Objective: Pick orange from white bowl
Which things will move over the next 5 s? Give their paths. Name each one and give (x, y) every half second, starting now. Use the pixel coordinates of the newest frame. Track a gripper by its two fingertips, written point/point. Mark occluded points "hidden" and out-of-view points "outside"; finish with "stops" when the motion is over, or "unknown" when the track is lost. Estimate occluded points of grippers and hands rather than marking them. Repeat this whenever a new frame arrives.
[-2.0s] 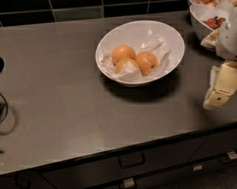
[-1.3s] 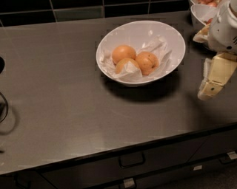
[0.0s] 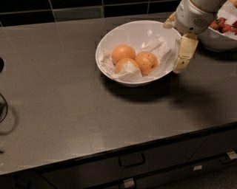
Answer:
robot gripper: (164, 26)/(177, 71) (158, 25)/(170, 65) (152, 22)/(164, 60) (146, 23)/(158, 57) (142, 31)/(150, 58) (142, 35)/(150, 60) (142, 38)/(150, 63) (142, 41)/(150, 65) (141, 44)/(149, 67) (141, 47)/(148, 69) (140, 50)/(147, 72)

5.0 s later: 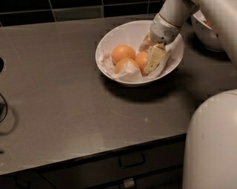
robot gripper: (140, 50)/(147, 72) (140, 52)/(146, 73) (138, 53)/(145, 74) (137, 53)/(144, 74) (137, 54)/(145, 75) (139, 55)/(146, 75) (141, 56)/(148, 76) (141, 58)/(147, 77) (142, 59)/(148, 77) (142, 59)/(148, 77) (144, 55)/(149, 74)

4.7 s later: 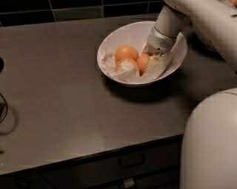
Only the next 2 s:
speckled orange: (148, 65) (149, 60) (151, 55) (152, 49) (153, 44)
robot gripper: (143, 59)/(148, 76) (145, 53)/(149, 73) (146, 46)/(151, 68) (147, 41)/(153, 64) (148, 35)/(154, 59)

